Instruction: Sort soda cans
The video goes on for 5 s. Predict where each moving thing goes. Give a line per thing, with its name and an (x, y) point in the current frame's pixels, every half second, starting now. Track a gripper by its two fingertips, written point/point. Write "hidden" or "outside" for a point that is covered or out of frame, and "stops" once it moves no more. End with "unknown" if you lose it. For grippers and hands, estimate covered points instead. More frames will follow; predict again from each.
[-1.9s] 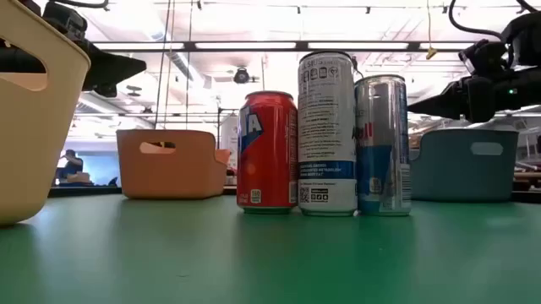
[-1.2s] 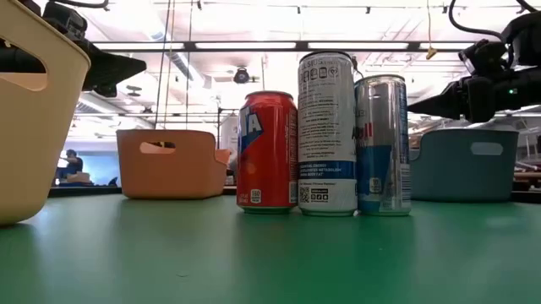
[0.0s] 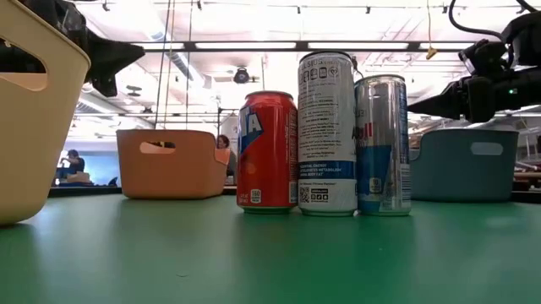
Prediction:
white Celsius can: (327, 134) (327, 134) (327, 134) (327, 134) (327, 134) (327, 134) (328, 134) (328, 134) (328, 134) (333, 133) (338, 135)
silver and blue Red Bull can: (382, 145) (382, 145) (382, 145) (382, 145) (382, 145) (382, 145) (383, 145) (383, 145) (383, 145) (388, 145) (396, 144)
robot's left gripper: (144, 50)/(143, 49) outside (172, 8)/(171, 6) (202, 12)/(198, 8) (262, 40)/(250, 21) (278, 106)/(267, 86) (277, 116)/(264, 93) (276, 100)/(263, 74) (274, 103)/(263, 77) (278, 128)/(266, 105) (284, 136)/(270, 114)

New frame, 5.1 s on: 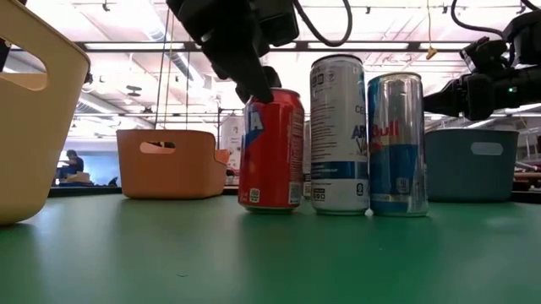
red Fanta can: (271, 151) (267, 152) (270, 152) (274, 152) (278, 150) (275, 149) (266, 149) (229, 110) (167, 35) hidden hidden
robot's left gripper: (278, 140)/(263, 119) (267, 152)/(254, 136) (270, 159)/(258, 143) (279, 146)/(268, 126) (281, 143)/(271, 120) (278, 143)/(266, 117) (268, 142)/(256, 123) (228, 110)/(217, 90) (164, 32)/(162, 3) outside outside

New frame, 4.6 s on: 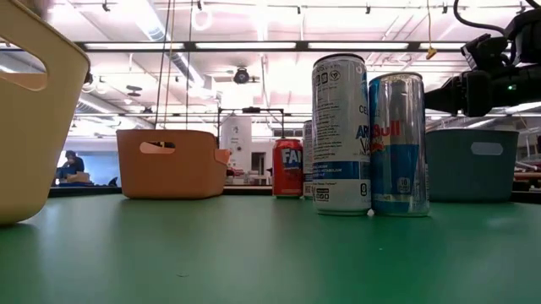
robot's left gripper: outside outside outside outside outside outside outside outside outside (206, 29)/(203, 33) (282, 54)/(282, 54)

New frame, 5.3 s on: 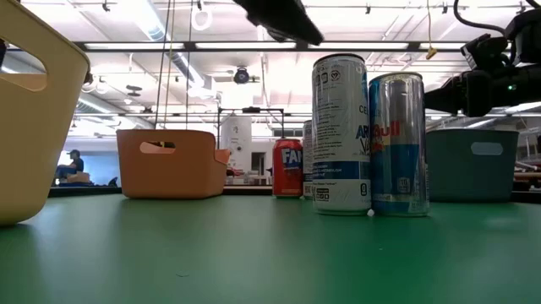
robot's left gripper: (321, 41)/(321, 41) (307, 40)/(307, 40) (262, 53)/(262, 53) (248, 55)/(248, 55) (248, 60)/(248, 60) (248, 66)/(248, 66) (248, 68)/(248, 68) (248, 73)/(248, 73) stops
robot's right gripper: (407, 102)/(407, 102) (407, 82)/(407, 82) (409, 62)/(409, 63) (394, 53)/(394, 55) (360, 53)/(361, 58) (330, 77)/(336, 84) (310, 105)/(321, 111) (305, 123)/(319, 128) (302, 135)/(313, 138) (315, 101)/(326, 104) (366, 90)/(382, 90)

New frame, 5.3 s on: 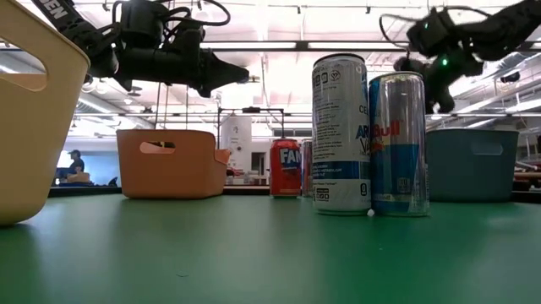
robot's left gripper: (248, 73)/(248, 73) (248, 74)/(248, 74) (248, 77)/(248, 77) (248, 77)/(248, 77) (248, 77)/(248, 77) (248, 76)/(248, 76) (254, 70)/(254, 70) (259, 66)/(259, 63) stops
robot's right gripper: (382, 118)/(398, 119) (378, 141)/(394, 141) (373, 144)/(394, 144) (372, 142)/(393, 141) (358, 128)/(378, 126) (354, 91)/(371, 91) (335, 67)/(349, 74) (301, 94)/(318, 102) (295, 128)/(316, 131) (300, 131)/(320, 134) (298, 134)/(318, 139)

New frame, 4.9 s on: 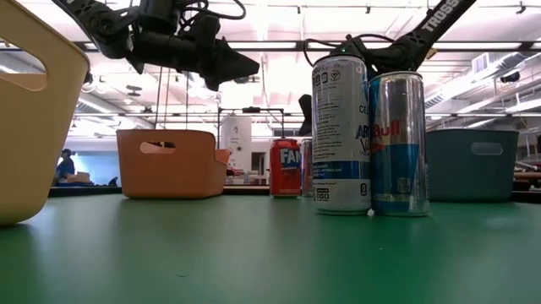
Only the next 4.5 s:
silver and blue Red Bull can: (313, 168) (313, 168) (313, 168) (313, 164) (291, 111) (247, 99) (197, 129) (192, 144) hidden hidden
robot's left gripper: (258, 70)/(259, 66) (258, 70)/(259, 67) (258, 70)/(259, 67) (258, 71)/(259, 68) (253, 59)/(253, 57) (214, 25)/(214, 24) (200, 14)/(200, 14) stops
robot's right gripper: (299, 134)/(319, 138) (300, 138)/(319, 142) (300, 141)/(317, 145) (299, 147)/(311, 149) (287, 80)/(298, 85) (219, 63)/(230, 71) (172, 104)/(186, 110) (175, 120)/(189, 125) (175, 135)/(189, 139) (173, 133)/(189, 137)

